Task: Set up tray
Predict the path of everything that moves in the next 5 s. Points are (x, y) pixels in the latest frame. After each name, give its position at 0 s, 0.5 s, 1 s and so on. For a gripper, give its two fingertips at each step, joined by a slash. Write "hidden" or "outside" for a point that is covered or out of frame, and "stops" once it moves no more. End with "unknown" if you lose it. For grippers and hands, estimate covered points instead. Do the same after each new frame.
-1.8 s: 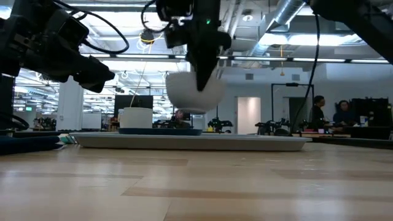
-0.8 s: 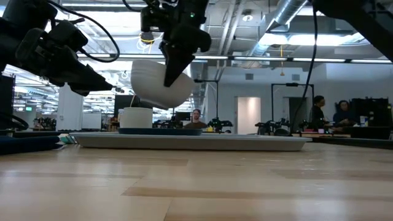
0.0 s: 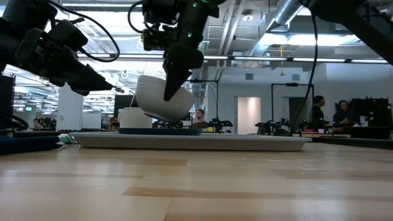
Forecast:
white ribbed bowl: (165, 99) (163, 106) (166, 113) (167, 115) (164, 116) stops
robot's left gripper: (112, 86)/(105, 81) (112, 86)/(105, 81) (112, 86)/(105, 81) (112, 86)/(105, 81) (112, 86)/(105, 81) (112, 86)/(105, 81) (112, 86)/(105, 81) (112, 86)/(105, 81) (108, 89)/(99, 83) (100, 85)/(89, 78) (96, 77)/(83, 68)
robot's right gripper: (168, 98)/(168, 98) (168, 103)/(168, 103) (174, 124)/(174, 124) (170, 116)/(170, 116) (171, 116)/(170, 115) (171, 116)/(169, 114) (174, 110)/(171, 107) (204, 83)/(204, 85) (214, 52)/(214, 55) (246, 14)/(250, 15) (265, 58)/(267, 60)

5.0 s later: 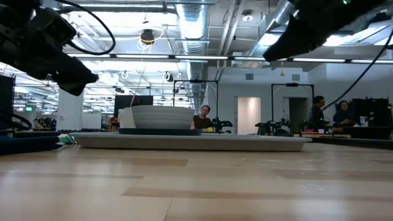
robot's left gripper: (96, 77)/(83, 68) (112, 54)/(105, 43) (96, 76)/(91, 69) (60, 68)/(46, 62) outside outside outside outside outside outside outside
robot's right gripper: (265, 58)/(267, 60) (248, 6)/(250, 9) (247, 11)/(246, 18) outside/(253, 4) (252, 28)/(254, 31) (253, 34)/(257, 37) (256, 30)/(258, 34) (259, 25)/(261, 30) stops

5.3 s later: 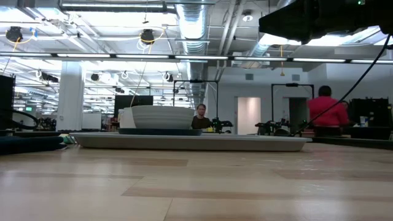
dark blue cloth napkin with tag: (25, 145) (31, 131) (33, 77) (78, 72) (155, 71) (157, 71) (172, 71) (187, 71) (198, 72) (195, 72) (191, 71)
robot's left gripper: outside outside outside outside outside outside (152, 0)/(152, 0) outside outside outside outside
robot's right gripper: (260, 23)/(260, 29) (260, 23)/(260, 29) outside/(263, 1) (244, 3)/(239, 13) (197, 6)/(198, 13) outside outside/(190, 11) (189, 4)/(189, 17) outside/(189, 13) (188, 2)/(189, 8) (189, 5)/(189, 5)

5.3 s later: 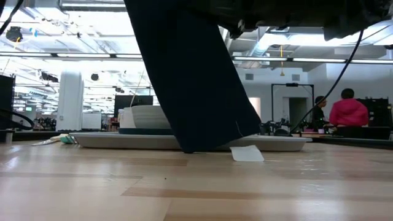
dark blue cloth napkin with tag: (189, 71) (190, 71) (192, 71) (190, 71) (189, 71) (207, 68) (232, 70) (234, 65) (223, 54) (212, 43) (220, 64)
robot's left gripper: outside outside outside (172, 1)/outside outside outside outside outside (141, 21)/(131, 11) (125, 40)/(114, 35) (105, 55)/(90, 51)
robot's right gripper: (189, 5)/(189, 5) (189, 5)/(189, 5) (189, 6)/(189, 6) (189, 6)/(189, 6) (189, 6)/(189, 6) outside (221, 1)/(221, 2) outside outside outside outside

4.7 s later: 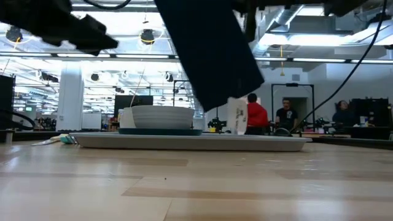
dark blue cloth napkin with tag: (208, 38) (228, 81) (244, 117) (252, 131) (253, 131) (250, 130) (247, 129) (245, 128) (245, 129) (244, 136) (245, 136)
robot's left gripper: (117, 43)/(103, 37) (107, 48)/(95, 45) (108, 37)/(95, 35) (107, 42)/(94, 41) (107, 45)/(93, 45) (107, 45)/(94, 44) (107, 45)/(94, 44) (107, 45)/(94, 44) (107, 45)/(94, 44) (105, 49)/(91, 49) (105, 50)/(91, 49)
robot's right gripper: outside (208, 3)/(208, 3) (228, 89)/(228, 89) (241, 117)/(241, 117) (244, 121)/(244, 121) (246, 123)/(246, 124) (243, 121)/(243, 121) (241, 119)/(241, 120) (233, 119)/(233, 119) (232, 136)/(232, 136) (238, 136)/(238, 136)

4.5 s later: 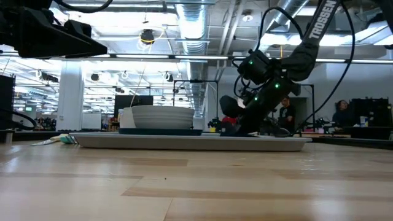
robot's left gripper: (105, 49)/(91, 49) (105, 50)/(91, 49) (105, 50)/(91, 49) (105, 50)/(91, 49) (105, 50)/(91, 49) (105, 51)/(91, 51) (105, 51)/(91, 51) (104, 54)/(90, 53) (101, 51)/(85, 44) (103, 54)/(105, 43) (109, 59)/(111, 44)
robot's right gripper: (232, 136)/(232, 136) (238, 136)/(238, 136) (241, 137)/(241, 137) (242, 138)/(243, 138) (236, 139)/(243, 141) (231, 135)/(241, 137) (245, 130)/(255, 128) (276, 96)/(287, 90) (299, 90)/(307, 81) (287, 49)/(294, 50) (283, 50)/(290, 52)

